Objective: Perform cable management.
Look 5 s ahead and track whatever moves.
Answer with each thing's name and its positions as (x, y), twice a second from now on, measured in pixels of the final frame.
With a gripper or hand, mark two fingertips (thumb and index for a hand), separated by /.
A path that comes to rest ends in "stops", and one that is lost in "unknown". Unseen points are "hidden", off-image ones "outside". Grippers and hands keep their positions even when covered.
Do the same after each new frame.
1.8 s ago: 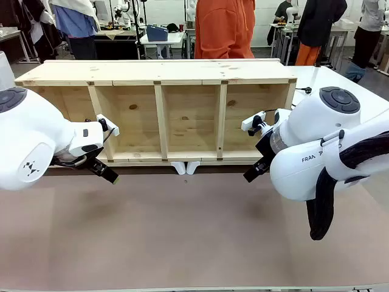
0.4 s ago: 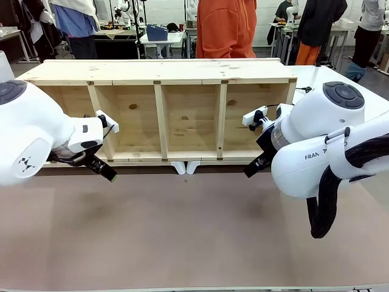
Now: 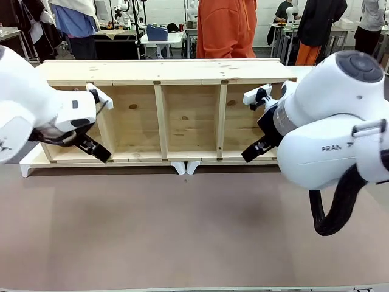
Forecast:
black power cable with plug: hidden hidden hidden (305, 90) (305, 90) (301, 80) hidden hidden hidden hidden hidden
hand on the left: outside outside outside outside outside outside (282, 32)/(286, 37) outside (92, 61)/(84, 63) outside outside
robot's left gripper: (110, 162)/(87, 147) (86, 141)/(58, 124) (57, 130)/(23, 113) (22, 112)/outside (27, 116)/outside stops
robot's right gripper: (270, 147)/(246, 161) (282, 128)/(254, 142) (303, 116)/(268, 130) (312, 115)/(274, 127) stops

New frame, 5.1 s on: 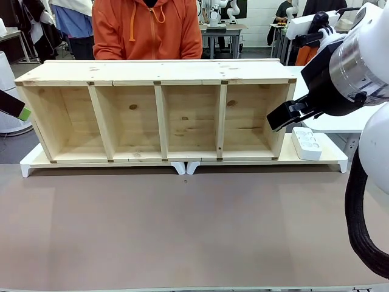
black power cable with plug: hidden hidden hidden hidden hidden (134, 170) (137, 176) (134, 177) (134, 186) (137, 192) (142, 195)

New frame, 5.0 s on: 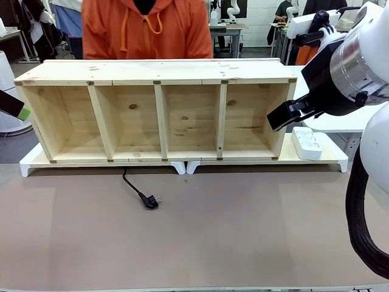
black power cable with plug: (142, 195) (138, 196) (136, 197) (134, 198) stops
robot's right gripper: (313, 115)/(274, 127) (313, 115)/(274, 127) (313, 115)/(274, 127) (313, 115)/(274, 127) (282, 111)/(247, 124) (232, 116)/(202, 131) (201, 131)/(175, 146) (187, 141)/(163, 156) (170, 151)/(147, 166) (159, 164)/(137, 180) (157, 165)/(136, 181)

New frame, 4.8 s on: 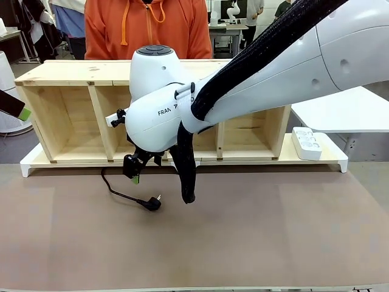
robot's right gripper: (157, 165)/(135, 182) (158, 165)/(136, 181) (155, 175)/(135, 191) (151, 181)/(132, 198) (149, 197)/(131, 214) (149, 200)/(134, 216) (146, 204)/(139, 212) (142, 206)/(142, 207) stops

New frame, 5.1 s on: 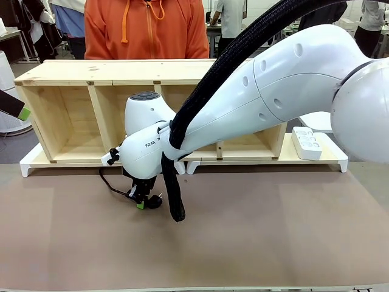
black power cable with plug: (132, 197) (132, 197) (137, 200) (143, 202) (155, 204) (175, 205) (185, 202) (184, 200) (194, 189) (217, 162) (238, 148)
robot's right gripper: (143, 205)/(141, 208) (143, 205)/(141, 208) (143, 205)/(141, 208) (147, 211)/(144, 214) (165, 217)/(161, 220) (190, 223)/(186, 225) (201, 223)/(197, 225) (202, 223)/(197, 225) (205, 219)/(200, 221) (235, 182)/(231, 183) (274, 154)/(268, 154)

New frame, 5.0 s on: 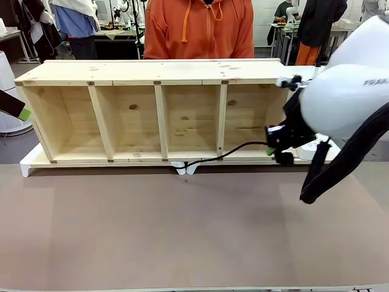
black power cable with plug: (238, 148) (259, 146) (269, 147) (271, 149) (271, 152) (271, 149) (270, 148) (269, 145) (267, 138) (266, 133) (264, 134)
robot's right gripper: (274, 154)/(268, 154) (310, 148)/(304, 147) (342, 137)/(337, 137) (337, 139)/(332, 140) (334, 152)/(329, 152) (335, 143)/(330, 144) (334, 141)/(329, 141) (334, 141)/(329, 141) (331, 126)/(326, 126) (332, 113)/(327, 114) (326, 104)/(322, 105)

